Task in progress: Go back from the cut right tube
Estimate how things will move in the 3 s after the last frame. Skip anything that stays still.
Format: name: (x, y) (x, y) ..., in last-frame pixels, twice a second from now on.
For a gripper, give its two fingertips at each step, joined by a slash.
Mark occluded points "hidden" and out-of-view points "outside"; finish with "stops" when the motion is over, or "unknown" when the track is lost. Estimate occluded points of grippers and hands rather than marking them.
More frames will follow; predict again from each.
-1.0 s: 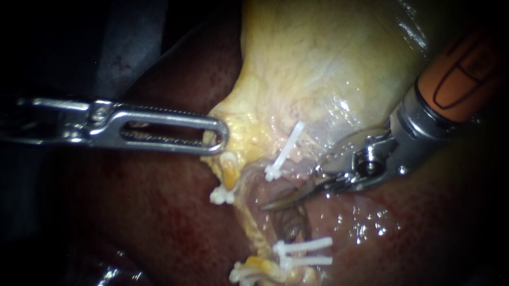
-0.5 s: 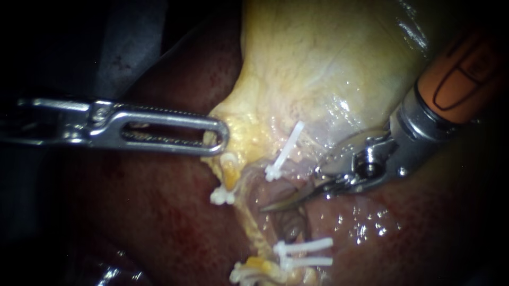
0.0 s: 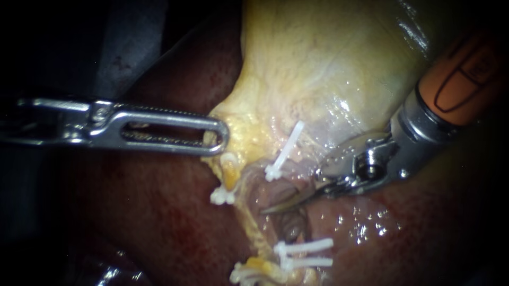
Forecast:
yellowish gallbladder: (334, 83) (334, 83) (334, 83) (335, 84) (338, 84) (342, 85) (344, 86)
left gripper (fenestrated forceps): (228, 138)/(226, 131) (228, 138)/(226, 131) (229, 138)/(226, 131) (232, 141)/(229, 134) (245, 153)/(242, 146) (258, 165)/(255, 158) (268, 175)/(266, 168)
right gripper (curved scissors): (259, 212)/(262, 214) (261, 199)/(275, 237) (293, 192)/(311, 232) (322, 184)/(344, 226) (340, 169)/(364, 213) (358, 154)/(384, 201) (372, 142)/(400, 191)

